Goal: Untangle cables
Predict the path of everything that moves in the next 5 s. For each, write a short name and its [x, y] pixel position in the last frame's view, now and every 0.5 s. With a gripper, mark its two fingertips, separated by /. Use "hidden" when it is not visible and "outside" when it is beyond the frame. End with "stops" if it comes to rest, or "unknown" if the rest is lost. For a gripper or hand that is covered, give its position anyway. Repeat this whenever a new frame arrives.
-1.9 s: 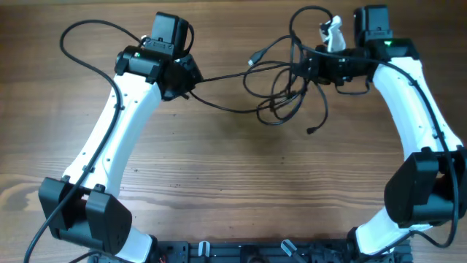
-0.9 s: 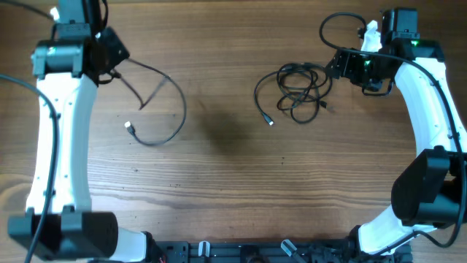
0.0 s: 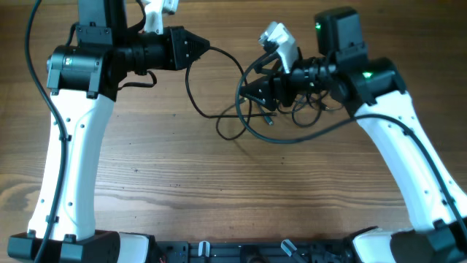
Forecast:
short black cable: [223, 95] [222, 87] [291, 52] [396, 42] [451, 83] [451, 114] [447, 117] stops
robot's left gripper: [207, 45]/[207, 45] [206, 36]/[208, 35] [164, 48]/[186, 41] [160, 49]/[185, 40] [159, 49]/[186, 40] [160, 50]/[187, 41] [166, 52]/[195, 43] [222, 70]/[249, 67] stops
robot's right gripper: [242, 91]/[255, 70] [244, 79]/[245, 78] outside outside outside outside [405, 24]/[433, 46] [341, 48]/[359, 61] [309, 82]/[318, 88] [304, 86]/[311, 91] [298, 85]/[299, 86]

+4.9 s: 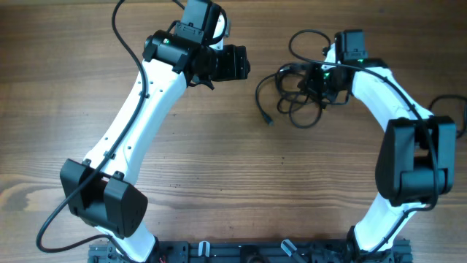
black cable with silver plug: [301, 94] [310, 84] [317, 81] [302, 75] [291, 80] [292, 85] [277, 79] [270, 78] [279, 76] [294, 71] [292, 71]
long black cable: [291, 88] [297, 80] [302, 79] [291, 74] [278, 80] [269, 86] [252, 81] [245, 79] [244, 69] [214, 62] [172, 63]
robot's left gripper: [221, 71]/[249, 68] [221, 71]/[249, 68] [240, 66]/[267, 66] [267, 69]/[283, 75] [285, 74]/[295, 80] [285, 73]/[285, 73] [261, 56]/[261, 56] [261, 54]/[261, 54] [245, 60]/[245, 60] [169, 52]/[169, 52] [116, 60]/[116, 60]
robot's right gripper: [299, 85]/[302, 87] [304, 39]/[304, 39] [316, 46]/[316, 46] [303, 41]/[303, 41] [286, 40]/[287, 40] [284, 37]/[301, 46] [290, 57]/[314, 66] [264, 76]/[276, 78] [275, 77]/[275, 77] [350, 55]/[350, 55] [377, 65]/[377, 65]

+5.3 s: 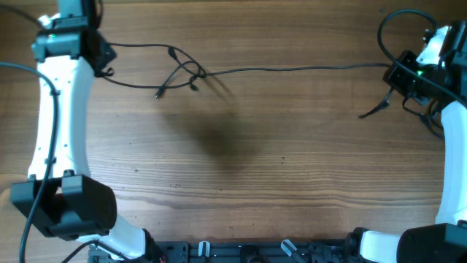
black cable with silver plug: [283, 76] [361, 84] [356, 50] [444, 55] [450, 62] [454, 66] stops
long black cable: [152, 67] [117, 92] [144, 80] [186, 82] [200, 84] [208, 88] [207, 97] [207, 101] [209, 102] [231, 93] [310, 61]
robot's left gripper: [87, 64]/[88, 64] [47, 82]/[48, 82] [145, 63]/[145, 63] [195, 63]/[195, 63] [228, 62]/[228, 62] [226, 63]/[231, 62] [178, 80]/[200, 70] [104, 86]/[124, 67] [104, 88]/[124, 69] stops
robot's right gripper: [388, 74]/[388, 74] [406, 76]/[406, 77] [409, 12]/[409, 13] outside outside outside/[436, 20] [292, 35]/[316, 47] [212, 66]/[237, 66] [181, 91]/[197, 92] [200, 97]/[201, 97] outside

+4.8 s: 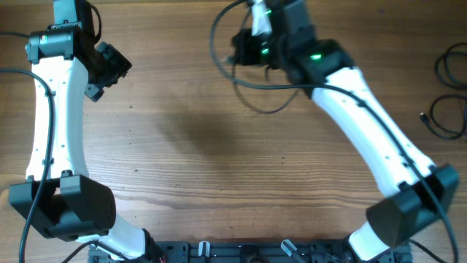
long black cable: [261, 77] [383, 37] [382, 45] [382, 53] [384, 49] stops
robot's left gripper: [105, 89]/[124, 71] [105, 90]/[124, 71] [105, 89]/[124, 71] [107, 89]/[130, 67] [111, 90]/[140, 64] stops
robot's right gripper: [238, 39]/[238, 39] outside outside/[395, 6] outside/[399, 17] [353, 13]/[397, 21] [358, 107]/[402, 123] [352, 94]/[397, 101] [345, 111]/[390, 106] [336, 133]/[377, 129] [334, 135]/[372, 133] [334, 135]/[372, 133]

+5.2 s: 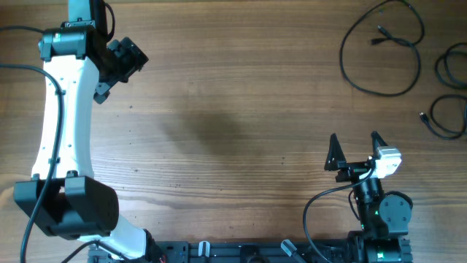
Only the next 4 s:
robot's left gripper: [111, 90]/[140, 64] [69, 91]/[103, 57] [59, 114]/[97, 89] [95, 132]/[131, 124] [103, 132]/[147, 131] [119, 139]/[158, 139] stops

